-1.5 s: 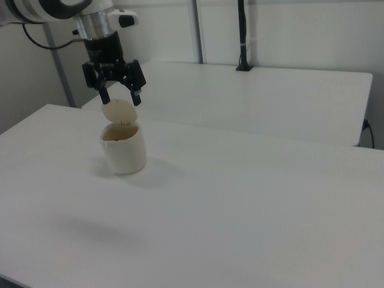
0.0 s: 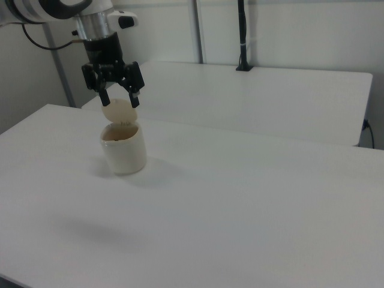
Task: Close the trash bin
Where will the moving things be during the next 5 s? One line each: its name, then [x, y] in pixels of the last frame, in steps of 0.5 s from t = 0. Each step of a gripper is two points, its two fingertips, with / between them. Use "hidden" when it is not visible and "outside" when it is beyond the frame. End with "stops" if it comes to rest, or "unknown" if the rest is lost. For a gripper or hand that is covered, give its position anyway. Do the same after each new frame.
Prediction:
cream trash bin lid: [119, 112] [119, 112] [119, 112] [119, 112] [119, 112] [119, 112] [119, 115] [119, 123] [120, 129] stops
gripper: [136, 105]/[109, 104] [125, 110]/[122, 110] [123, 111]/[123, 111] [122, 103]/[121, 103] [120, 84]/[120, 84] [122, 89]/[121, 89] [117, 103]/[117, 103] [114, 119]/[114, 119] [116, 133]/[115, 133] stops

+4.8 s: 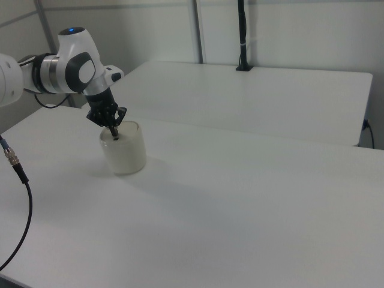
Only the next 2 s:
gripper: [116, 134]/[115, 134] [118, 120]/[118, 120] [113, 114]/[113, 114] [117, 113]/[115, 113] [125, 114]/[103, 112]

